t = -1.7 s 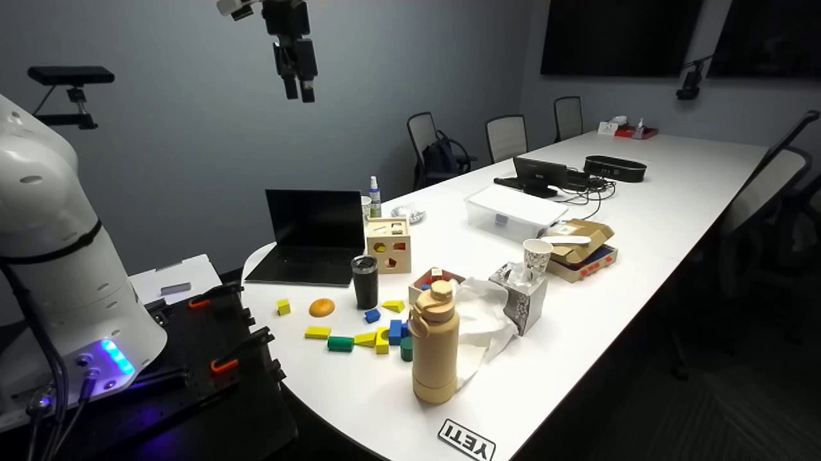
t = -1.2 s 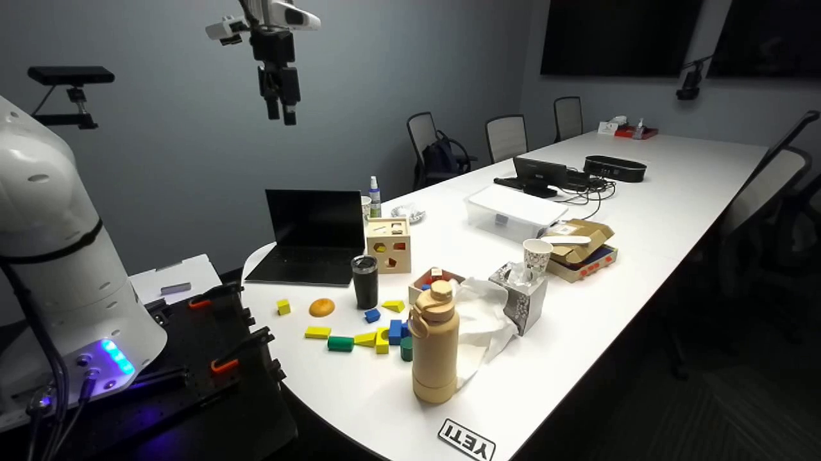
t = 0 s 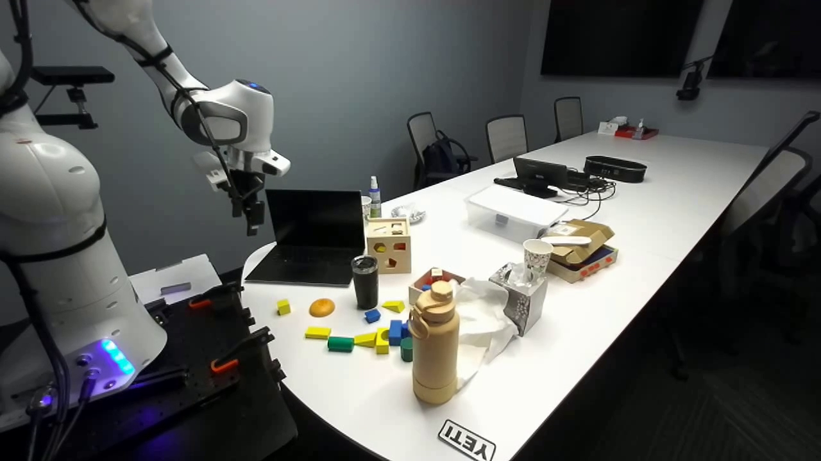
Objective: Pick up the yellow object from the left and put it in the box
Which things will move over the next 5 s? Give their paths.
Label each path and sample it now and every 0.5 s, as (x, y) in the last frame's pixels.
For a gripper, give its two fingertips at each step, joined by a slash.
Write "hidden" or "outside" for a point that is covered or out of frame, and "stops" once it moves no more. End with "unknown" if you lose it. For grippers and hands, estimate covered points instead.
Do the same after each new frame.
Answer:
small yellow block: (283, 307) (283, 307) (283, 307) (283, 307) (283, 307) (283, 307) (283, 307) (281, 306) (286, 289) (309, 254) (338, 226)
gripper: (253, 233)/(239, 216) (248, 268)/(235, 248) (259, 284)/(246, 264) (269, 300)/(256, 282) (274, 304)/(263, 287) (282, 306)/(270, 290) (287, 307)/(276, 291) (284, 305)/(280, 298) (287, 295)/(282, 289) (312, 254)/(306, 249) (342, 226)/(336, 222)

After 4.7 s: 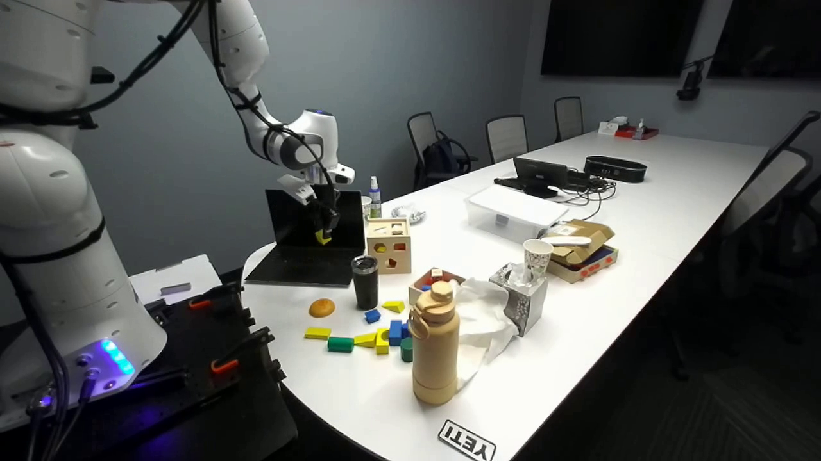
small yellow block: (323, 237) (347, 217) (354, 209) (360, 209) (371, 211) (379, 213) (386, 214) (394, 216) stops
gripper: (327, 238)/(321, 233) (353, 218)/(347, 214) (359, 209)/(352, 205) (363, 212)/(356, 208) (377, 213)/(370, 209) (380, 213)/(374, 208) (388, 217)/(383, 212) (395, 220)/(392, 215) stops

